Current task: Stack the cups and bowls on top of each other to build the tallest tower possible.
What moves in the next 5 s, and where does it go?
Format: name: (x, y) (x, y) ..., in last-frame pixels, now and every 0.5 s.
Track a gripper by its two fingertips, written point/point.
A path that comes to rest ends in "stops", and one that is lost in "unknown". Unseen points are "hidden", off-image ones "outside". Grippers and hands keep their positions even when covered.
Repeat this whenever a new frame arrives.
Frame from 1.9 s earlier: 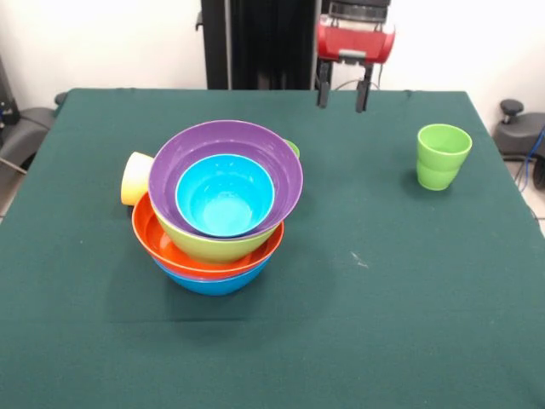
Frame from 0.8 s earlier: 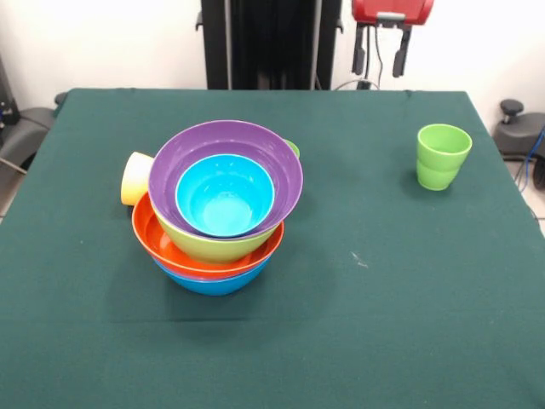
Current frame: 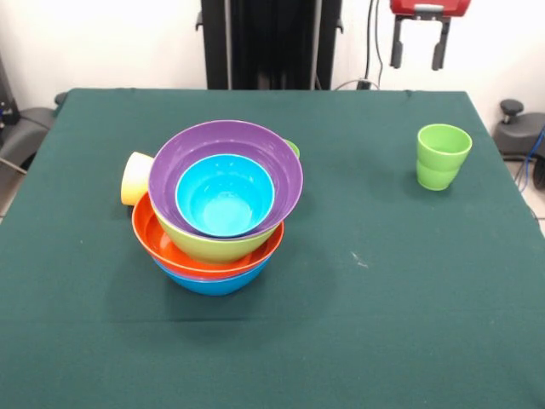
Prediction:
gripper: (434, 69)/(404, 67) (439, 77)/(410, 75) (424, 94)/(395, 92) (412, 106)/(384, 103) (412, 106)/(385, 103) (420, 107)/(392, 104) (422, 117)/(395, 114) (422, 128)/(395, 125) (427, 130)/(400, 127) (443, 122)/(415, 120) (457, 115)/(427, 114)

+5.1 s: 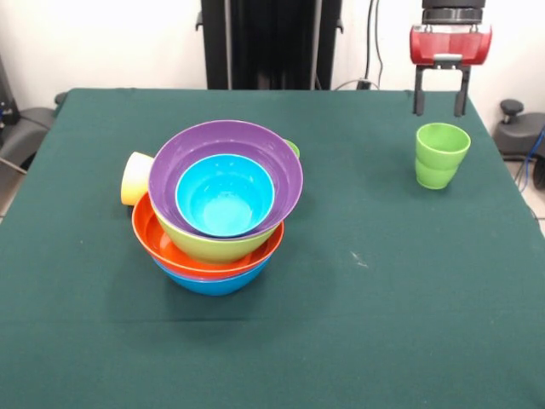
green plastic cup: (441, 154) (441, 154) (441, 154) (441, 154) (441, 150) (442, 151) (441, 137) (427, 110) (394, 71) (373, 60) (356, 66)
gripper: (458, 115)/(427, 114) (453, 121)/(423, 120) (444, 134)/(415, 133) (436, 143)/(408, 140) (422, 146)/(417, 146) (421, 148)/(421, 148) (419, 135)/(419, 135) (404, 106)/(404, 106) (373, 68)/(373, 68) (337, 42)/(337, 42) (322, 50)/(322, 50)

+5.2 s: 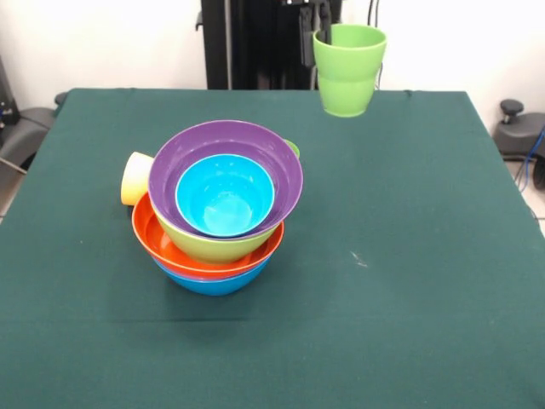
green plastic cup: (349, 68) (340, 71) (312, 43) (304, 36) (306, 43) (304, 35) (284, 17) (258, 24) (236, 63) (228, 96) (233, 121)
gripper: (321, 62)/(321, 62) (313, 68)/(313, 68) (285, 43)/(285, 43) (273, 34)/(273, 34) (273, 44)/(273, 44) (275, 41)/(275, 41) (246, 12)/(246, 12) (220, 15)/(220, 15) (193, 71)/(193, 71) (184, 104)/(184, 104) (201, 127)/(201, 127)

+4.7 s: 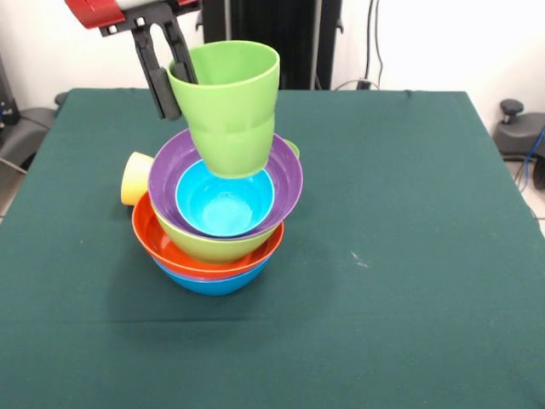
green plastic cup: (227, 105) (237, 132) (240, 151) (235, 147) (225, 121) (220, 109) (214, 115) (214, 121) (225, 131) (237, 146) (237, 158)
gripper: (187, 110)/(187, 110) (205, 138)/(205, 138) (204, 160)/(204, 160) (199, 158)/(199, 158) (187, 122)/(187, 122) (184, 112)/(184, 112) (181, 120)/(181, 120) (179, 125)/(179, 125) (193, 135)/(193, 135) (209, 152)/(209, 152) (206, 165)/(206, 165)

